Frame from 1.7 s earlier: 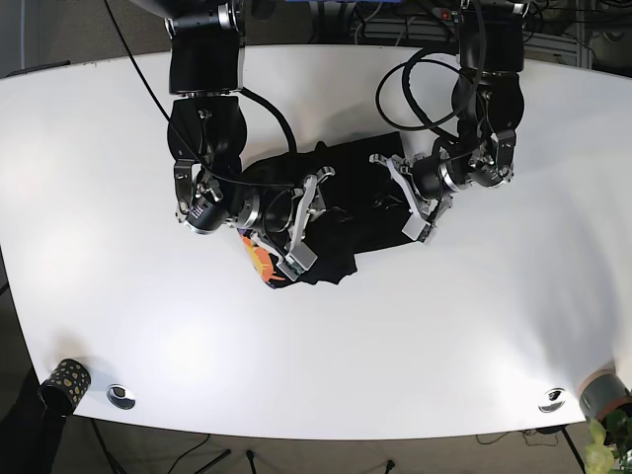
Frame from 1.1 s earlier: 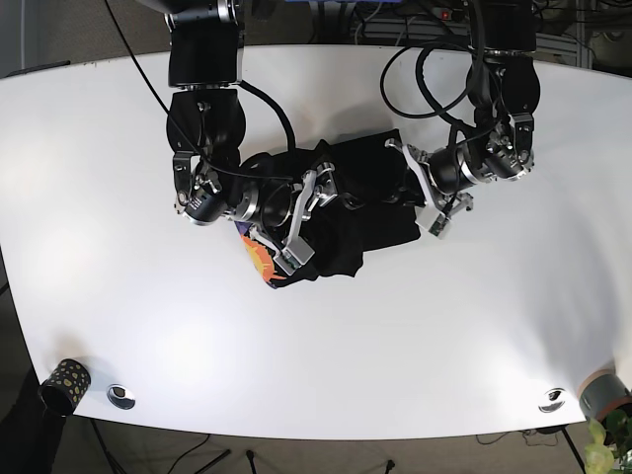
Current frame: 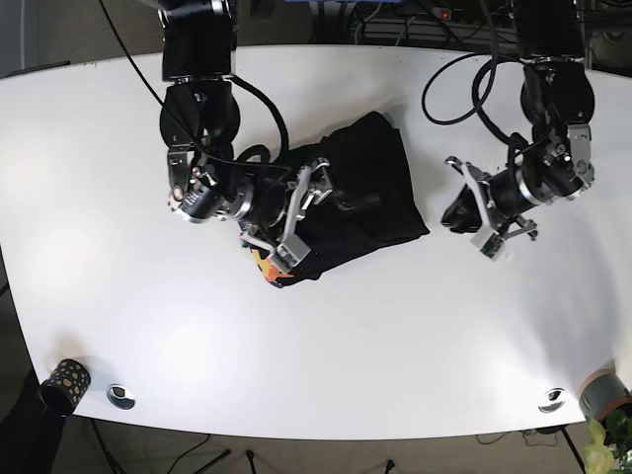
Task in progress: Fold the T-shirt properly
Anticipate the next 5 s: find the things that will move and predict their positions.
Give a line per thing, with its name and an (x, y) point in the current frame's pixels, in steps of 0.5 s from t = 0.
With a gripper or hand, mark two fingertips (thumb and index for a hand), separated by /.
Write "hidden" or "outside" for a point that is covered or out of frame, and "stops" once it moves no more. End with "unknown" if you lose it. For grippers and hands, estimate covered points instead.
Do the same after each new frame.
black T-shirt with sun print: (336, 199) (334, 206) (332, 212) (334, 220) (336, 223) (334, 223) (405, 205) (435, 204) (451, 208) (451, 213) (514, 215)
robot's left gripper: (453, 231)/(448, 227) (333, 207)/(329, 201) (364, 195)/(359, 190) (411, 240)/(406, 235) (415, 260)/(410, 256) (387, 213)/(381, 208) (390, 221)/(385, 216) (430, 245)/(404, 234) (478, 245)/(441, 242) (464, 213)/(426, 213) (541, 214)/(509, 208)
robot's right gripper: (347, 208)/(310, 239) (274, 276)/(266, 280) (269, 263)/(262, 266) (255, 244)/(247, 248) (258, 268)/(250, 274) (248, 260)/(241, 265) (321, 185)/(314, 192) (339, 193)/(333, 199) (310, 193)/(303, 198) (311, 193)/(303, 199) (304, 199)/(296, 205)

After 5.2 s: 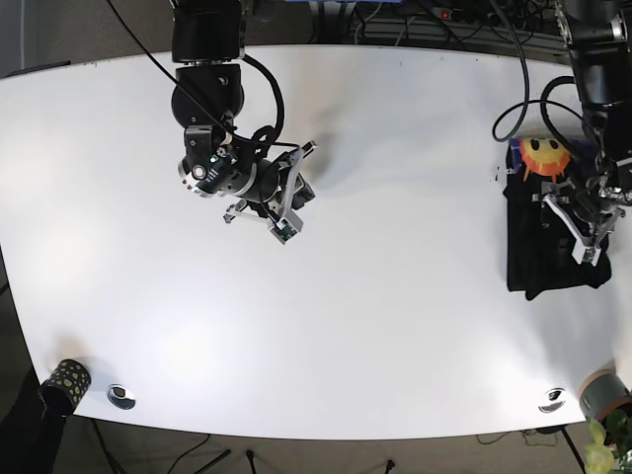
black T-shirt with sun print: (556, 215) (620, 180) (620, 183) stops
robot's left gripper: (576, 213)/(545, 207) outside/(622, 180) outside/(625, 246) (557, 291)/(520, 278) (448, 250)/(417, 233) (462, 182)/(429, 168) (483, 92)/(449, 83) (476, 30)/(442, 21) outside outside outside
robot's right gripper: (304, 199)/(296, 205) (304, 204)/(297, 209) (294, 224)/(286, 230) (248, 265)/(239, 270) (192, 241)/(182, 245) (182, 169)/(172, 171) (193, 89)/(183, 92) outside/(183, 2) outside outside outside

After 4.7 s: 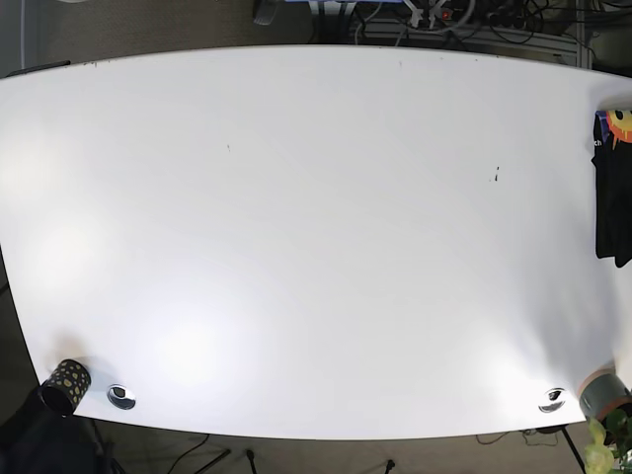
black T-shirt with sun print: (620, 186) (620, 186) (620, 186) (620, 186) (620, 186) (620, 186) (620, 186) (620, 186) (620, 186) (620, 186) (599, 222)
dark blue T-shirt: (54, 456) hidden hidden hidden (143, 464) (312, 403) (334, 307) (332, 282) stops
hand on the right: outside outside outside outside outside outside outside outside (486, 441)/(504, 433) (580, 307)/(588, 301) (588, 271)/(599, 260)
robot's left gripper: outside (435, 6)/(410, 4) (446, 23)/(420, 20) (446, 14)/(420, 12) (444, 9)/(418, 7) (447, 7)/(421, 5) (455, 6)/(428, 2) (462, 4)/outside (483, 4)/outside (505, 54)/(471, 46) (539, 115)/(500, 113)
robot's right gripper: outside outside (260, 7)/(253, 8) (259, 7)/(253, 8) (259, 8)/(252, 9) (259, 3)/(252, 4) outside outside outside (193, 10)/(184, 12) (187, 102)/(177, 104)

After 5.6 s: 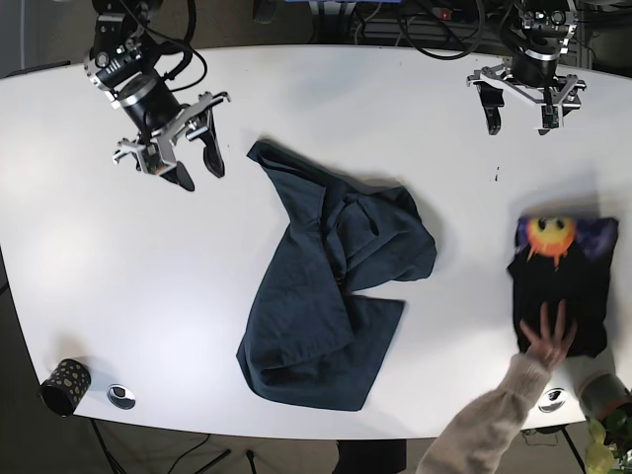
robot's left gripper: (541, 126)/(497, 124) (541, 130)/(497, 128) (538, 130)/(494, 129) (538, 130)/(494, 130) (538, 130)/(494, 130) (539, 131)/(494, 131) (541, 138)/(496, 138) (543, 146)/(499, 146) stops
robot's right gripper: (217, 181)/(191, 193) (295, 223)/(272, 245) (365, 215)/(352, 241) (409, 203)/(393, 239) (396, 230)/(374, 260) (390, 222)/(380, 237) (394, 241)/(394, 242) (312, 274)/(312, 275) (302, 259)/(283, 270) (340, 235)/(308, 264) (352, 186)/(329, 225)

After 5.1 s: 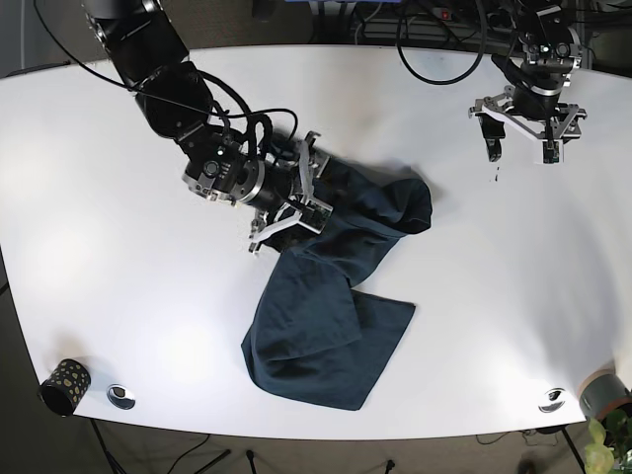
dark blue T-shirt: (336, 276) (336, 276) (336, 276) (335, 276) (335, 276) (334, 276) (332, 277) (331, 279) (348, 316) (375, 380) (374, 404)
robot's left gripper: (542, 151)/(498, 151) (540, 149)/(497, 148) (541, 148)/(497, 148) (540, 148)/(497, 148) (540, 148)/(497, 148) (540, 148)/(496, 148) (540, 149)/(497, 148) (542, 158)/(498, 157) (524, 192)/(479, 186) (476, 241)/(429, 227) (476, 273)/(432, 263)
robot's right gripper: (337, 197)/(314, 236) (336, 191)/(319, 231) (335, 212)/(322, 251) (331, 247)/(316, 286) (338, 226)/(322, 265) (334, 231)/(322, 256) (325, 243)/(322, 250) (338, 270)/(336, 274) (362, 423)/(360, 427) outside outside

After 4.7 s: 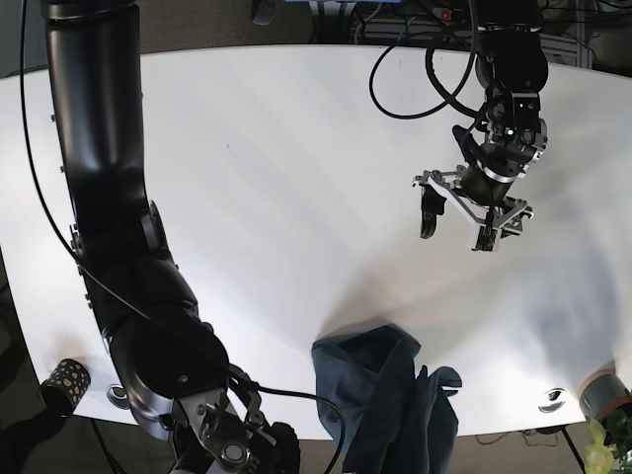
dark blue T-shirt: (385, 407) (366, 402) (351, 400) (356, 403) (356, 405) (366, 406) (356, 404) (358, 407) (363, 412) (363, 411) (341, 346)
robot's left gripper: (476, 251)/(431, 240) (472, 288)/(428, 279) (403, 293)/(362, 274) (381, 311)/(342, 294) (362, 336)/(323, 322) (368, 344)/(347, 338) (365, 330)/(363, 329) (441, 316)/(439, 316) (500, 402)/(498, 402) (505, 431)/(503, 430) (490, 329)/(488, 328)
robot's right gripper: outside outside outside outside outside outside outside outside outside outside (166, 414)/(162, 415)

